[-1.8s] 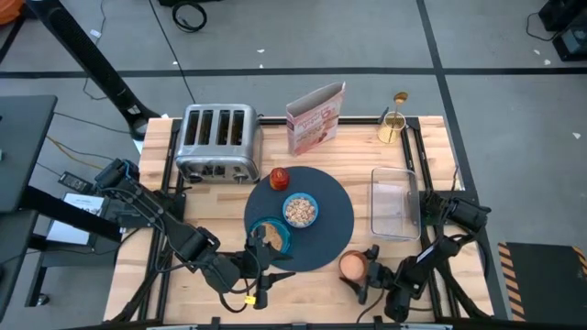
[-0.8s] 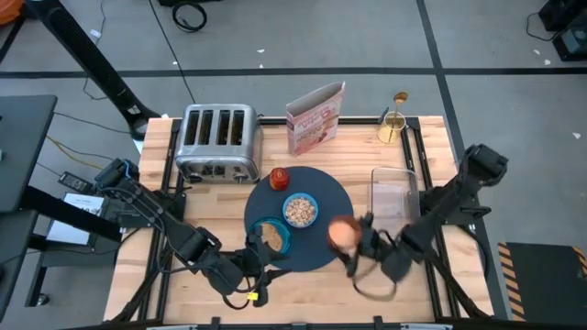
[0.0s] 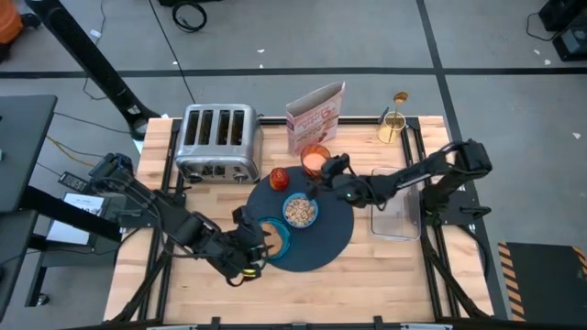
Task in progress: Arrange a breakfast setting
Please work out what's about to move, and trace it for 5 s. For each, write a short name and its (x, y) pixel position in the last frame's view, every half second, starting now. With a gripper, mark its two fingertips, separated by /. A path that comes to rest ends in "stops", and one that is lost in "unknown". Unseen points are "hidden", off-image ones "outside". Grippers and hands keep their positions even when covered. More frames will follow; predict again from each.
robot's left gripper: (272, 235)/(274, 246) (263, 229)/(265, 239) (264, 228)/(266, 239) (264, 228)/(266, 239) (264, 226)/(267, 236) (265, 225)/(268, 235) (265, 225)/(268, 235) (266, 224)/(269, 235) (280, 201)/(284, 211) (295, 179)/(299, 188) (294, 179)/(299, 188)
robot's right gripper: (301, 170)/(316, 156) (307, 164)/(325, 156) (307, 170)/(324, 161) (304, 170)/(318, 160) (304, 168)/(313, 155) (303, 173)/(313, 160) (302, 167)/(311, 153) (299, 168)/(303, 152) (307, 174)/(305, 157) (305, 177)/(301, 160) (308, 182)/(300, 167)

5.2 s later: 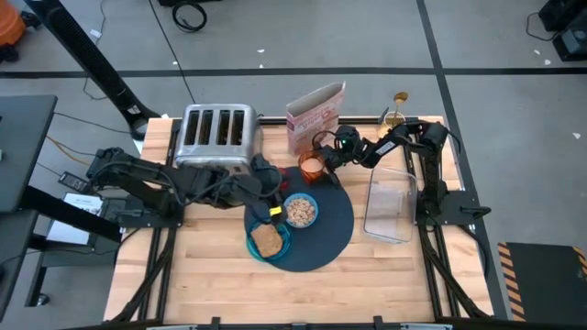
robot's left gripper: (294, 178)/(299, 188) (295, 177)/(299, 186) (295, 177)/(299, 186) (295, 175)/(299, 185) (294, 174)/(299, 183) (294, 174)/(299, 183) (295, 178)/(299, 187) (295, 181)/(297, 192) (296, 192)/(298, 202) (290, 192)/(291, 203) (281, 189)/(281, 200)
robot's right gripper: (308, 183)/(301, 167) (310, 185)/(303, 169) (309, 186)/(302, 170) (309, 186)/(303, 168) (311, 187)/(306, 169) (321, 186)/(315, 168) (331, 178)/(329, 159) (342, 191)/(344, 173) (353, 220)/(356, 202) (357, 236)/(360, 218) (349, 183)/(361, 169)

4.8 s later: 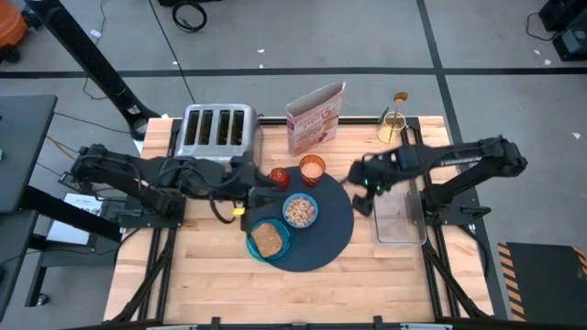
robot's left gripper: (284, 187)/(284, 198) (276, 196)/(276, 208) (268, 194)/(267, 207) (263, 168)/(263, 180) (263, 160)/(264, 172) (263, 160)/(264, 172) (262, 157)/(263, 169) (260, 157)/(261, 169) (259, 157)/(260, 168) (253, 156)/(254, 168) (220, 168)/(219, 179)
robot's right gripper: (354, 207)/(362, 189) (358, 144)/(376, 139) (374, 115)/(393, 118) (384, 108)/(397, 111) (388, 106)/(399, 109) (392, 110)/(402, 112) (391, 111)/(397, 113) (394, 111)/(397, 113) (394, 114)/(395, 114) (393, 117)/(393, 117) (395, 111)/(401, 113)

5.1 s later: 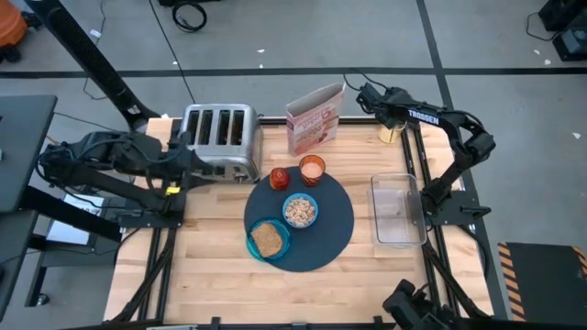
gold spoon: (397, 113) (397, 113) (397, 113) (397, 112) (396, 112) (397, 103) (405, 95) (390, 105) (359, 156) (347, 184) (339, 207)
robot's right gripper: (394, 110)/(402, 113) (395, 109)/(402, 112) (395, 108)/(400, 110) (398, 109)/(398, 109) (396, 107)/(397, 108) (398, 97)/(398, 97) (405, 90)/(406, 90) (392, 93)/(393, 93) (361, 143)/(361, 143) (339, 199)/(339, 199) (335, 216)/(336, 216)

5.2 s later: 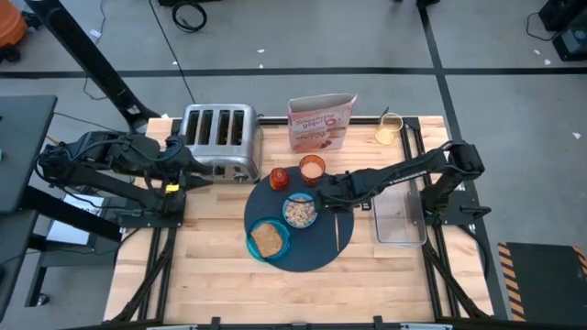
robot's left gripper: (214, 173)/(214, 183) (214, 173)/(214, 183) (214, 173)/(214, 183) (214, 173)/(214, 183) (214, 173)/(214, 183) (214, 173)/(213, 183) (214, 173)/(214, 183) (213, 173)/(213, 183) (213, 173)/(213, 183) (214, 173)/(214, 183) (222, 164)/(222, 175)
robot's right gripper: (336, 210)/(336, 210) (335, 210)/(335, 210) (334, 211)/(335, 211) (335, 208)/(336, 208) (334, 208)/(336, 208) (334, 209)/(336, 209) (333, 209)/(336, 209) (333, 208)/(336, 207) (331, 203)/(334, 203) (337, 212)/(338, 209) (325, 206)/(324, 203)

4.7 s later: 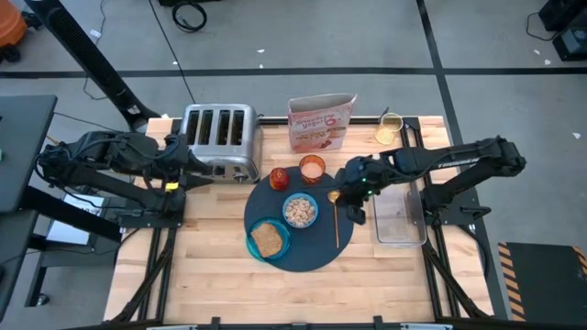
robot's left gripper: (215, 171)/(215, 181) (232, 170)/(232, 181) (238, 178)/(238, 188) (241, 188)/(240, 199) (242, 190)/(242, 200) (242, 185)/(242, 195) (233, 188)/(232, 197) (231, 189)/(231, 198) stops
robot's right gripper: (336, 208)/(336, 205) (326, 201)/(326, 198) (347, 191)/(345, 188) (358, 180)/(357, 176) (370, 182)/(369, 178) (373, 181)/(372, 177) (374, 182)/(374, 178) (378, 183)/(378, 180) (372, 188)/(372, 185) (365, 188)/(365, 185) (365, 188)/(364, 185)

